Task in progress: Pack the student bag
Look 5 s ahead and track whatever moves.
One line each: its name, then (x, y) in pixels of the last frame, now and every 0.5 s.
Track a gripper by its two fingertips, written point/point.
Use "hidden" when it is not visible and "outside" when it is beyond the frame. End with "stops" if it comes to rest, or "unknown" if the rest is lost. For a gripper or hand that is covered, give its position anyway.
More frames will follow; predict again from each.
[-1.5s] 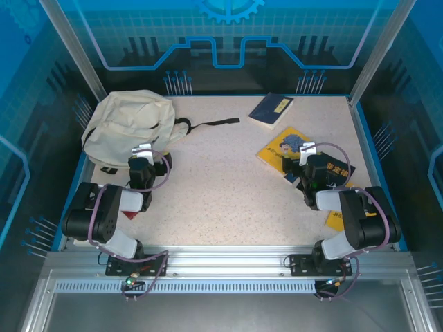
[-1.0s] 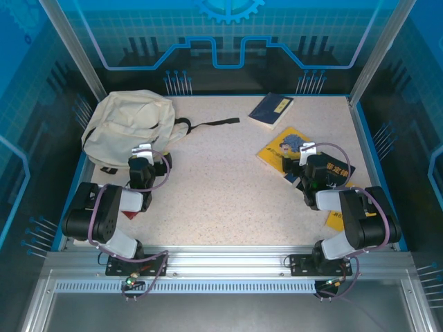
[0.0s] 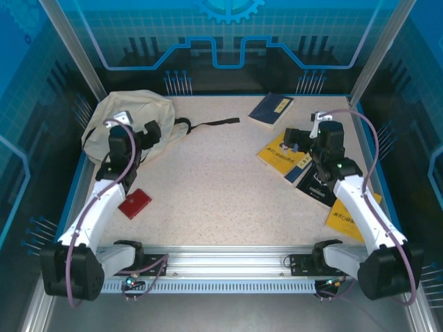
cream backpack: (129, 129) (131, 129) (132, 129) (146, 136) (179, 155) (190, 161) (192, 162) (195, 162) (203, 163) (199, 171) (200, 171)
robot's left gripper: (127, 134)/(151, 124) (147, 140)/(168, 130) (150, 149)/(168, 140) (180, 153)/(198, 148) (220, 178)/(239, 174) (197, 157)/(214, 150) (184, 166)/(199, 159) (189, 166)/(203, 160) (194, 160)/(203, 157) (186, 170)/(199, 167) (214, 154)/(221, 152)
robot's right gripper: (291, 131)/(316, 134) (259, 150)/(282, 154) (241, 160)/(263, 162) (241, 162)/(263, 164) (256, 163)/(279, 168) (236, 169)/(251, 171) (231, 179)/(236, 181) (246, 174)/(246, 174) (253, 169)/(253, 169) (248, 166)/(254, 166) (238, 171)/(243, 172)

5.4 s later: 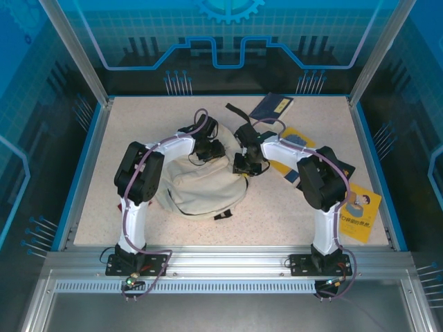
cream backpack: (200, 171) (200, 171) (200, 170) (202, 170) (202, 169) (203, 169) (203, 169) (199, 168) (194, 167) (189, 166) (183, 164)
robot's left gripper: (215, 158)/(222, 155) (215, 158)/(221, 156) (215, 158)/(220, 156) (216, 156)/(225, 153) (231, 164)/(241, 159) (239, 170)/(245, 167) (238, 170)/(244, 167) (232, 156)/(243, 150) (201, 175)/(215, 169) (202, 203)/(215, 198) (207, 209)/(219, 204)
robot's right gripper: (237, 173)/(242, 174) (237, 169)/(237, 169) (248, 179)/(248, 179) (249, 186)/(249, 186) (250, 177)/(250, 177) (248, 181)/(248, 181) (244, 199)/(244, 199) (252, 173)/(261, 178) (241, 175)/(251, 178) (221, 185)/(224, 186) (214, 181)/(217, 183)

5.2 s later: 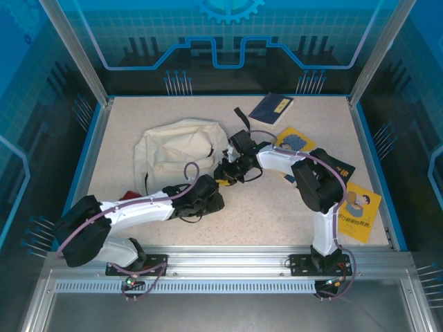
cream backpack: (181, 164) (181, 164) (181, 164) (183, 163) (186, 160) (189, 158) (191, 157) (194, 157) (198, 156) (200, 155) (202, 154)
robot's left gripper: (209, 207)/(220, 203) (211, 202)/(217, 200) (211, 201)/(212, 201) (210, 200)/(210, 200) (198, 204)/(198, 204) (202, 201)/(203, 201) (213, 199)/(213, 199) (209, 199)/(210, 199) (191, 200)/(192, 200) (207, 192)/(208, 192) (213, 192)/(213, 192)
robot's right gripper: (214, 182)/(217, 183) (214, 182)/(217, 183) (212, 176)/(220, 180) (214, 177)/(222, 180) (229, 169)/(230, 170) (234, 163)/(245, 170) (220, 177)/(230, 185) (225, 179)/(228, 182) (239, 171)/(244, 175) (228, 174)/(238, 183) (222, 180)/(229, 187)

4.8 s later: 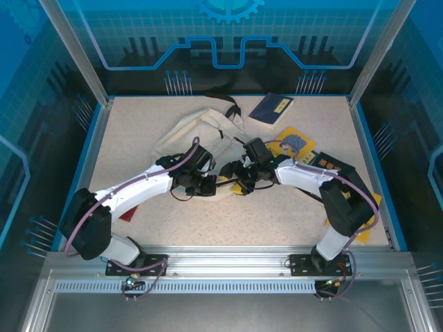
robot's left gripper: (213, 193)/(214, 193) (201, 194)/(202, 194) (198, 185)/(199, 185) (201, 186)/(202, 187) (212, 198)/(213, 198) (213, 200)/(214, 200) (210, 195)/(211, 195) (209, 190)/(209, 191) (205, 189)/(206, 190) (200, 188)/(201, 189) (186, 184)/(187, 185)
robot's right gripper: (220, 178)/(231, 189) (228, 183)/(230, 185) (230, 184)/(232, 186) (229, 182)/(238, 187) (234, 186)/(243, 193) (230, 193)/(237, 198) (230, 193)/(232, 194) (234, 193)/(234, 193) (234, 192)/(235, 192) (233, 188)/(235, 189) (232, 174)/(246, 181)

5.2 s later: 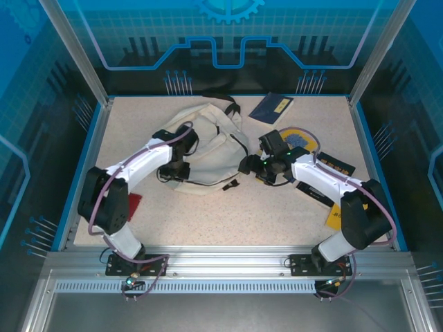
cream backpack: (201, 149) (201, 149) (199, 149) (191, 154) stops
yellow book with blue illustration: (288, 149) (288, 149) (288, 149) (288, 150) (287, 150) (283, 151) (259, 185) (259, 196) stops
robot's left gripper: (173, 179)/(177, 180) (166, 167)/(183, 163) (191, 176)/(200, 171) (172, 180)/(183, 175) (165, 167)/(187, 156) (166, 170)/(187, 160) (170, 177)/(190, 167) (194, 184)/(215, 177) (224, 203)/(240, 197) (235, 202)/(246, 198) (238, 201)/(245, 198)
robot's right gripper: (241, 171)/(256, 178) (242, 156)/(258, 161) (237, 157)/(247, 159) (225, 171)/(238, 173) (262, 144)/(280, 147) (258, 148)/(274, 150) (236, 188)/(251, 188) (250, 188)/(268, 190) (270, 193)/(284, 196) (268, 196)/(278, 198) (266, 192)/(274, 193)

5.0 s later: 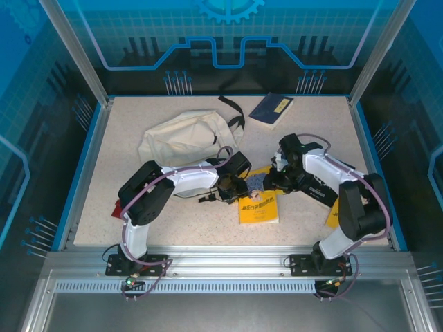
yellow book with blue illustration: (259, 195) (258, 194) (258, 194) (249, 168) (236, 158) (230, 155) (226, 148) (222, 137) (217, 126) (214, 122) (213, 121)
robot's left gripper: (238, 201)/(245, 198) (238, 201)/(244, 198) (234, 196)/(245, 192) (210, 170)/(229, 160) (205, 164)/(216, 151) (216, 161)/(222, 149) (219, 151)/(220, 149) (212, 138)/(213, 135) (210, 127)/(211, 124) (208, 122)/(209, 120) (207, 121)/(207, 118)
robot's right gripper: (265, 191)/(273, 192) (263, 190)/(267, 191) (268, 191)/(268, 192) (260, 168)/(260, 168) (246, 155)/(246, 155) (241, 153)/(241, 153) (247, 146)/(254, 155) (246, 147)/(254, 164) (239, 128)/(239, 150) (236, 127)/(235, 150) (233, 129)/(232, 148)

